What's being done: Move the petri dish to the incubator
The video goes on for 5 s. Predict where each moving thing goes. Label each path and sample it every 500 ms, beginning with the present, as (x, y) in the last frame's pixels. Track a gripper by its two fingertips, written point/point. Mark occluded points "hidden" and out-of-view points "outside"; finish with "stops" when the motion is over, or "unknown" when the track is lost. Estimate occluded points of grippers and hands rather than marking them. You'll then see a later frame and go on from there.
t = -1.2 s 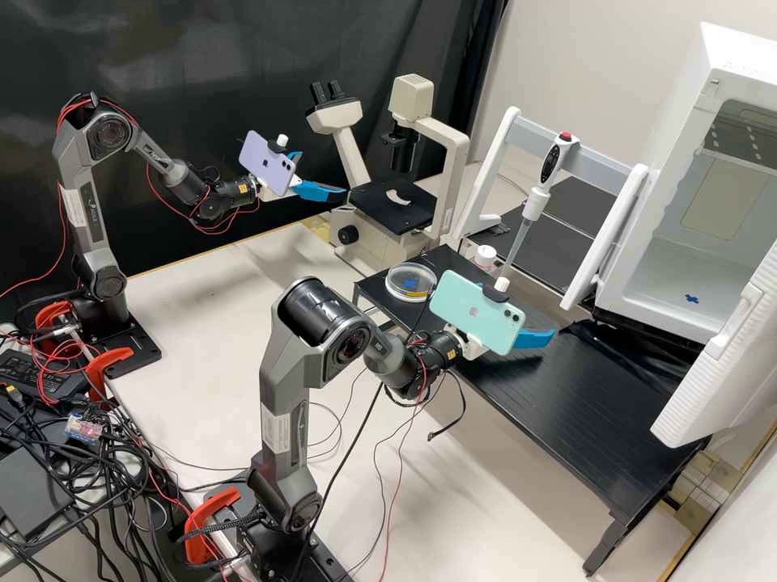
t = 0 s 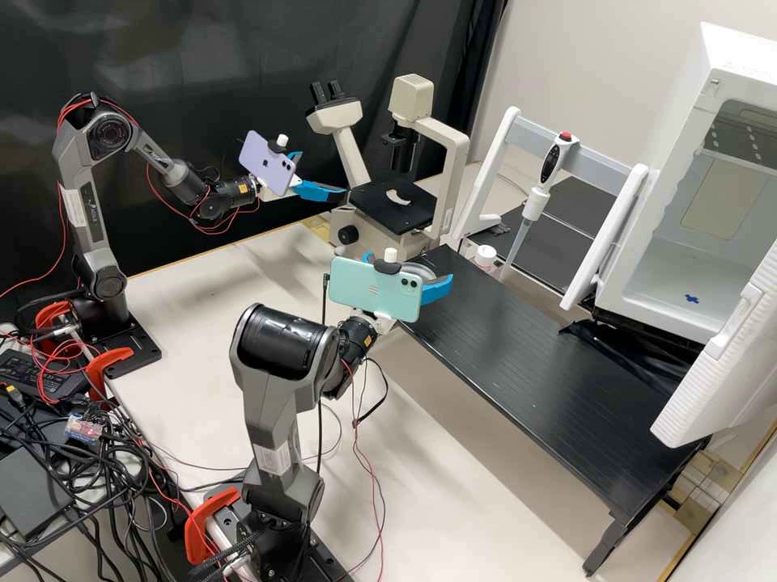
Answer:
clear petri dish: (410, 281) (410, 281) (410, 281) (412, 282) (415, 284) (460, 298) (562, 318) (643, 315) (687, 308) (701, 302) (703, 304)
robot's right gripper: (452, 279)/(381, 256) (447, 289)/(379, 268) (437, 288)/(397, 274) (435, 289)/(396, 275) (438, 290)/(399, 276) (477, 306)/(437, 289) (600, 333)/(560, 299) (677, 333)/(638, 297) (720, 319)/(682, 284) (730, 315)/(693, 283) (740, 318)/(701, 287)

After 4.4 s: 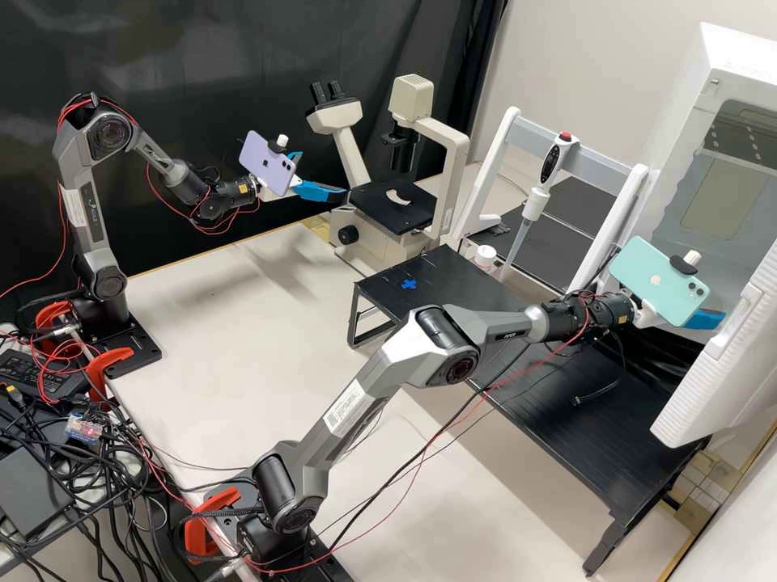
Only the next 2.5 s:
robot's right gripper: (726, 313)/(688, 281) (741, 319)/(703, 288) (742, 335)/(677, 283) (726, 333)/(661, 280) (710, 354)/(644, 293) (611, 344)/(545, 283)

